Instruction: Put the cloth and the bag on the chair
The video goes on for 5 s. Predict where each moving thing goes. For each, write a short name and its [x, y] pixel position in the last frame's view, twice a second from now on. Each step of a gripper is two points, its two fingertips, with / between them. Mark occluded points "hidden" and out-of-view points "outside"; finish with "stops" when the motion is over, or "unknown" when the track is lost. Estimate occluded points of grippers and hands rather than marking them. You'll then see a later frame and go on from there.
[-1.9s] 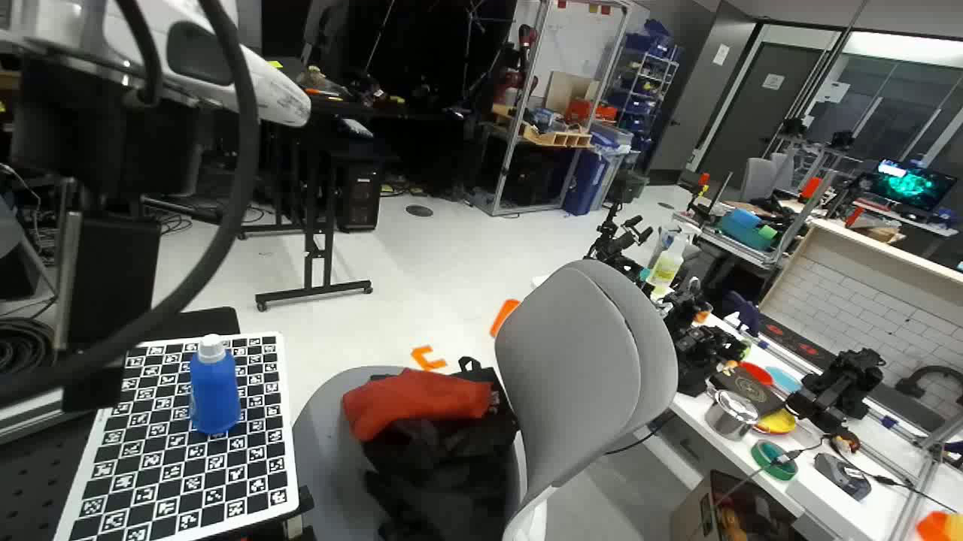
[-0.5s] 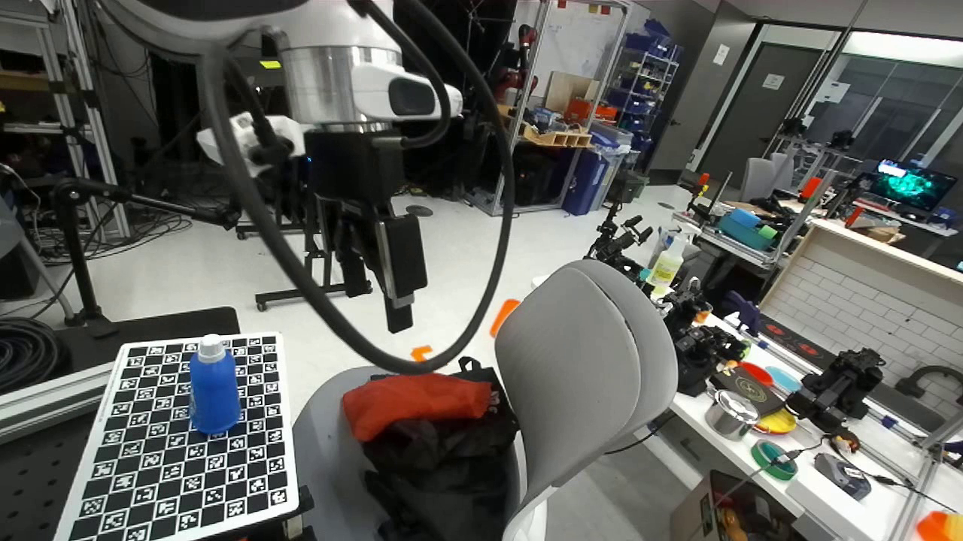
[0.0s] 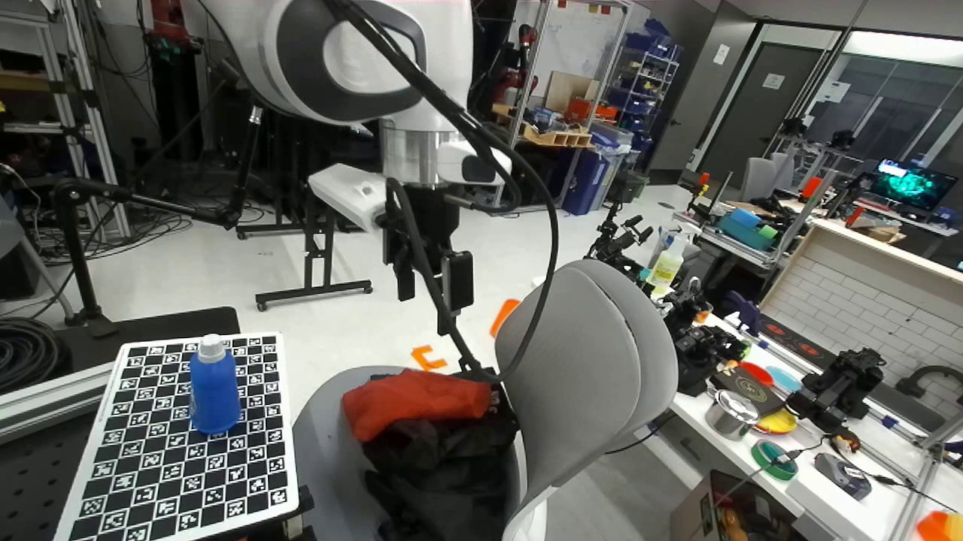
red cloth: [414, 403] [414, 403] [414, 403] [414, 403] [414, 403] [414, 403] [413, 404] [413, 405] [414, 404] [439, 405] [510, 411]
gripper: [446, 331]/[409, 301] [452, 342]/[419, 315] [445, 372]/[416, 345] [432, 386]/[406, 361] [432, 405]/[406, 382] [436, 419]/[410, 396] [432, 419]/[410, 400] [426, 420]/[418, 413] [425, 419]/[424, 418] [450, 394]/[449, 394] [517, 350]/[515, 350]

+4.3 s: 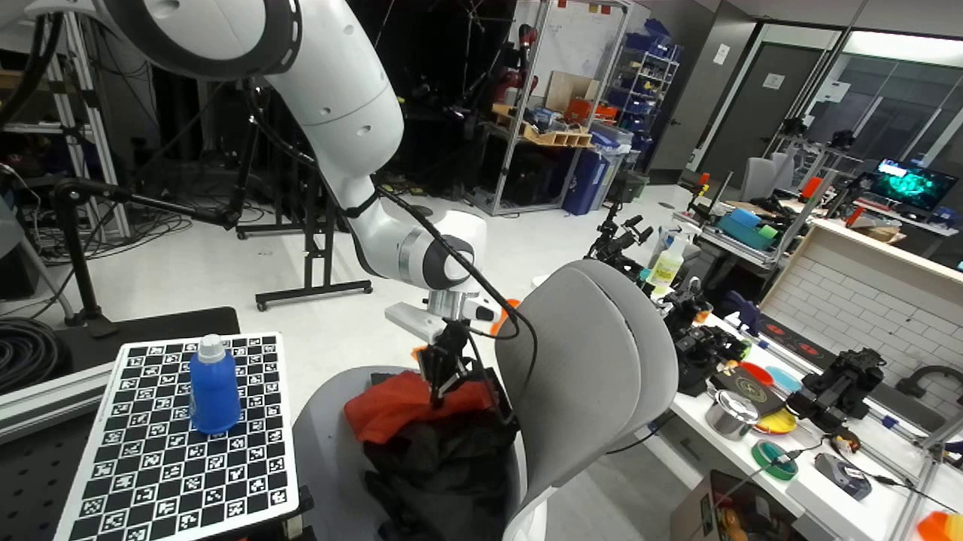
red cloth: [415, 403] [487, 409] [558, 415] [627, 420] [660, 401] [693, 382] [701, 348] [695, 307] [706, 331] [703, 348] [693, 349]
gripper: [437, 407]/[436, 406] [487, 368]/[485, 367] [577, 327]/[574, 326] [691, 363]/[687, 362] [748, 342]/[744, 341] [776, 295]/[772, 295] [752, 245]/[749, 245] [738, 206]/[735, 207] [780, 264]/[776, 264] [776, 283]/[772, 283] [764, 282]/[760, 282]

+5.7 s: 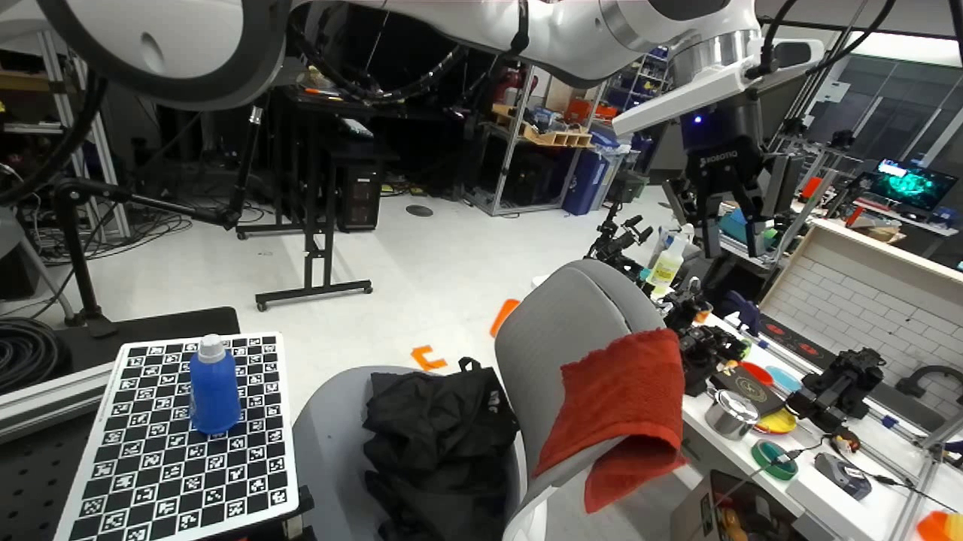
gripper: [758, 255]/[719, 257] [756, 250]/[681, 251] [639, 240]/[585, 235] [630, 234]/[576, 230] [614, 242]/[563, 236] [546, 238]/[504, 232] [485, 283]/[448, 272] [440, 349]/[403, 337] [457, 365]/[419, 354] [460, 395]/[423, 379] [443, 424]/[407, 405]

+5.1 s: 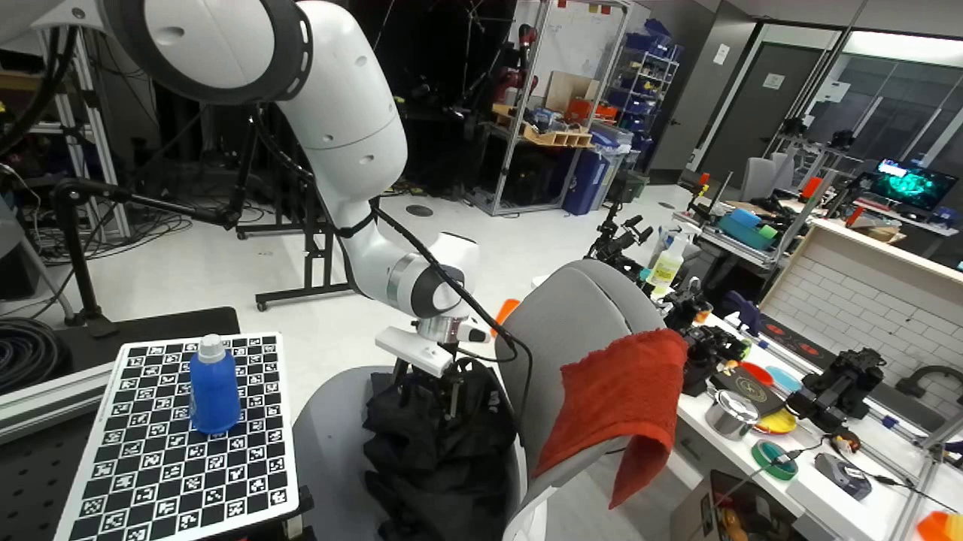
black fabric bag: [441, 454] [441, 454] [441, 454] [442, 453] [445, 446] [451, 431] [462, 412] [489, 370] [546, 311] [619, 289] [654, 305]
gripper: [442, 427]/[406, 407] [442, 437]/[405, 417] [436, 454]/[407, 437] [428, 451]/[420, 446] [437, 412]/[434, 411] [463, 336]/[459, 335] [495, 287]/[492, 287] [543, 220]/[539, 220] [619, 145]/[614, 146] [738, 126]/[731, 128] [825, 160]/[816, 161]

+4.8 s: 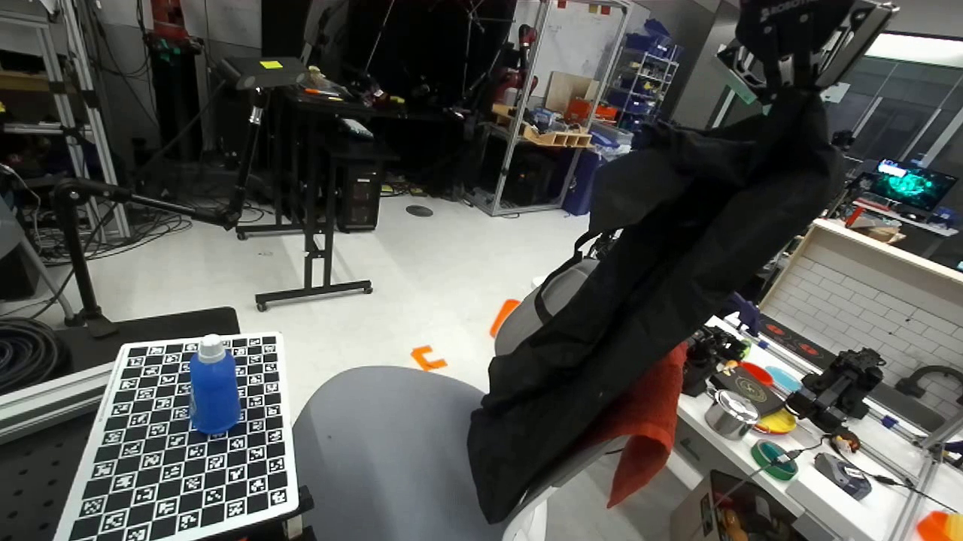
black fabric bag: [658, 289] [648, 329] [638, 368] [631, 404] [667, 380] [703, 356] [724, 358] [707, 422] [626, 440] [591, 442] [585, 441]
gripper: [803, 139]/[795, 140] [832, 209]/[823, 209] [792, 328]/[785, 327] [790, 390]/[783, 388] [887, 282]/[877, 282] outside outside outside outside/[926, 524] outside/[855, 538] [855, 394]/[757, 364]

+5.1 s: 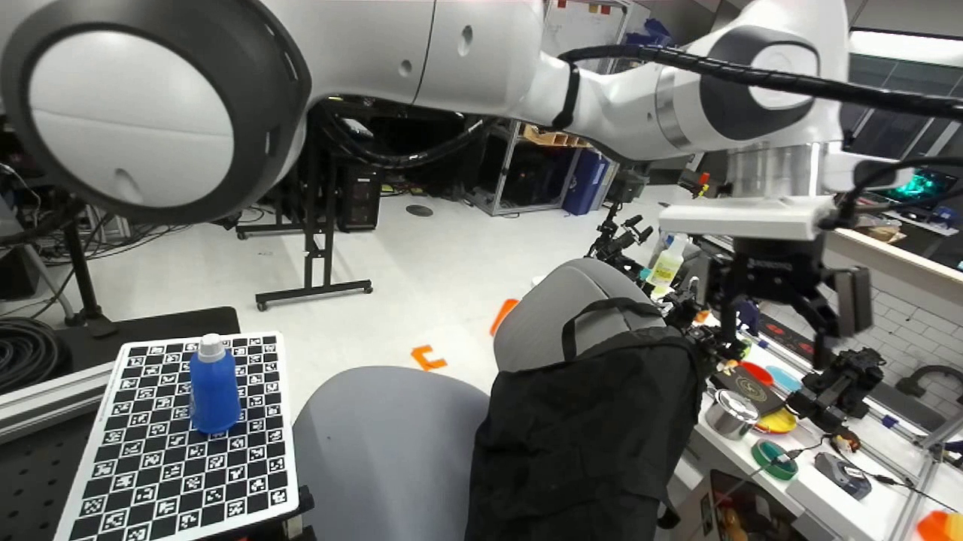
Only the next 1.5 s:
gripper: [820, 368]/[733, 343] [658, 280]/[606, 270] [591, 253]/[545, 248] [552, 247]/[511, 243]

